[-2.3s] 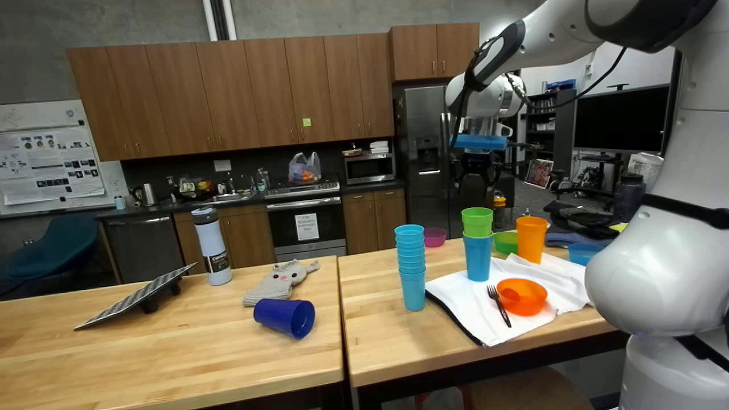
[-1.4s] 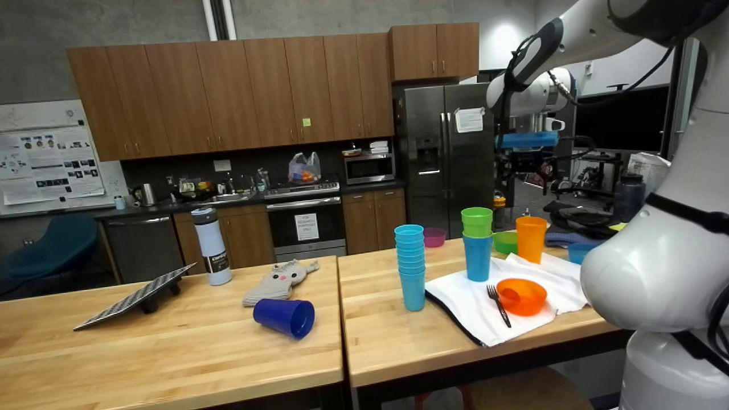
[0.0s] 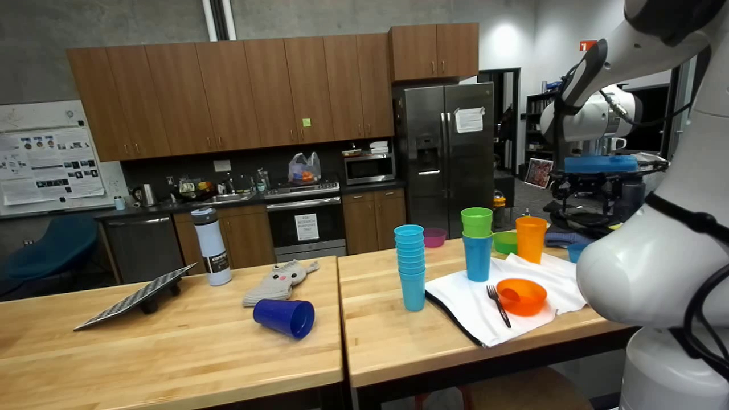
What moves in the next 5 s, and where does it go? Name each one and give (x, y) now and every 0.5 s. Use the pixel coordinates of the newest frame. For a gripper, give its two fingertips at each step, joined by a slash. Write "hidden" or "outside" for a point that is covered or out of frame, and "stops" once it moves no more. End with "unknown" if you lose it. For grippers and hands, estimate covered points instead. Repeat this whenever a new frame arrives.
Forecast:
gripper: (603, 214)/(566, 213) (606, 207)/(571, 208) (599, 208)/(565, 209) (600, 210)/(567, 211) (590, 208)/(558, 207) (575, 209)/(545, 209) (575, 212)/(545, 212) (572, 221)/(542, 219) (568, 228)/(541, 226) (556, 229)/(547, 229) (556, 224)/(555, 224)

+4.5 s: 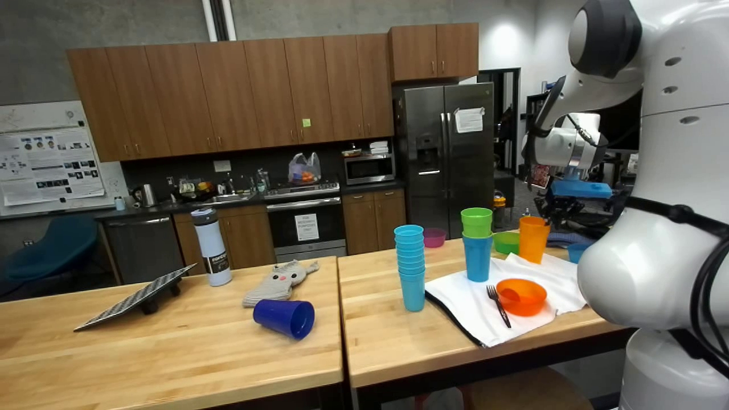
orange plastic cup: (533, 239) (538, 233) (540, 210) (539, 196) (540, 192) (542, 191) (544, 189) (544, 169) (533, 169) (525, 174) (518, 167)
gripper: (557, 229)/(547, 229) (555, 225)/(554, 225) (558, 197)/(557, 197) (558, 178)/(557, 178) (558, 179)/(557, 179) (558, 179)/(557, 179) (564, 175)/(563, 175) (567, 153)/(566, 153) (547, 154)/(546, 154) (539, 158)/(538, 158) (532, 147)/(531, 147)

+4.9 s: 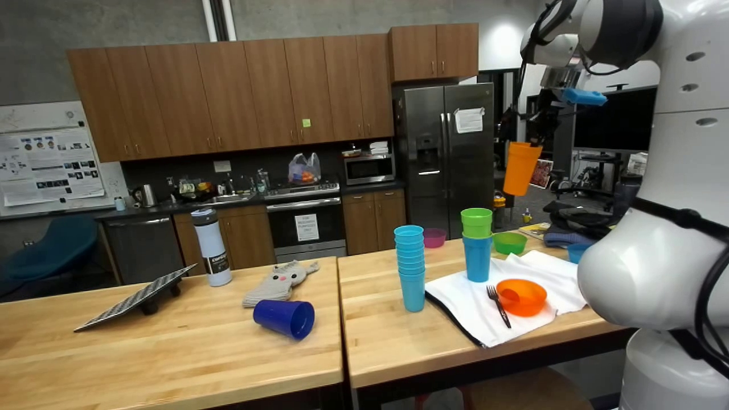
orange plastic cup: (521, 167) (513, 165) (506, 165) (505, 177) (505, 184) (498, 183) (490, 183) (484, 185) (481, 199) (478, 220) (478, 221)
gripper: (534, 150)/(534, 150) (523, 143)/(523, 143) (514, 146)/(514, 146) (511, 158)/(511, 158) (511, 165)/(510, 165) (503, 163)/(503, 163) (496, 164)/(495, 164) (489, 165)/(489, 165) stops

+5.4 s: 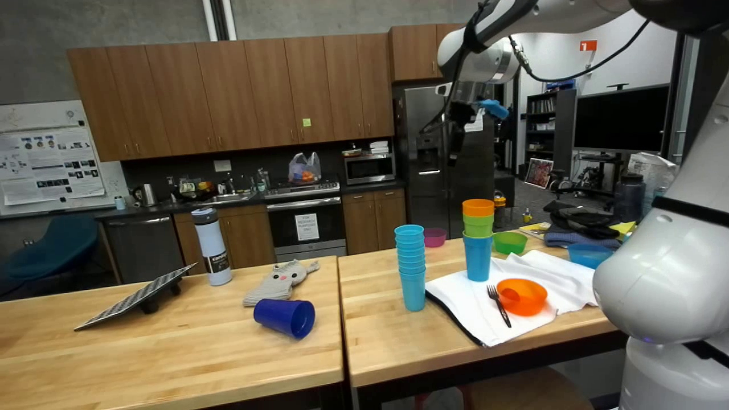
gripper: (450, 159)/(450, 167) (401, 161)/(411, 169) (358, 208)/(374, 212) (362, 205)/(378, 209) (361, 206)/(377, 210) (359, 210)/(374, 214) (336, 246)/(346, 252) (327, 255)/(333, 263) (323, 268)/(328, 279) (328, 266)/(334, 278) (323, 278)/(330, 290)

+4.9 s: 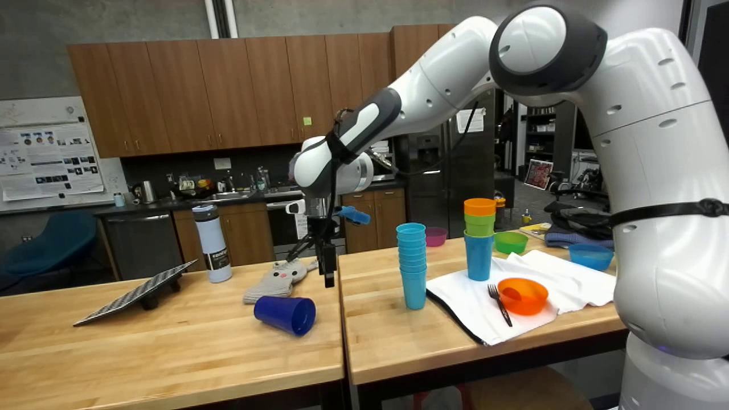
gripper: (324, 276)/(330, 288) (319, 288)/(325, 299) (311, 287)/(318, 299) (305, 288)/(312, 300) (306, 289)/(313, 301) (308, 296)/(315, 308) (308, 302)/(315, 314) (307, 305)/(313, 315) (309, 309)/(310, 312) stops

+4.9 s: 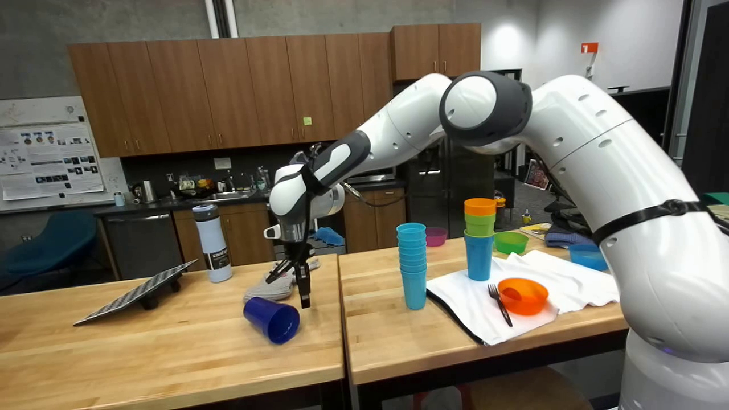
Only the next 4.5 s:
dark blue plastic cup: (272, 319) (273, 319) (277, 315) (271, 306) (269, 303) (266, 304) (262, 304) (257, 300) (252, 294) (247, 288)
gripper: (306, 304)/(307, 308) (304, 305)/(303, 314) (305, 307)/(296, 323) (289, 303)/(270, 323) (291, 303)/(278, 317) (285, 308)/(277, 317) (282, 308)/(275, 315) (275, 285)/(272, 289) (271, 266)/(270, 268) (264, 271)/(263, 272)

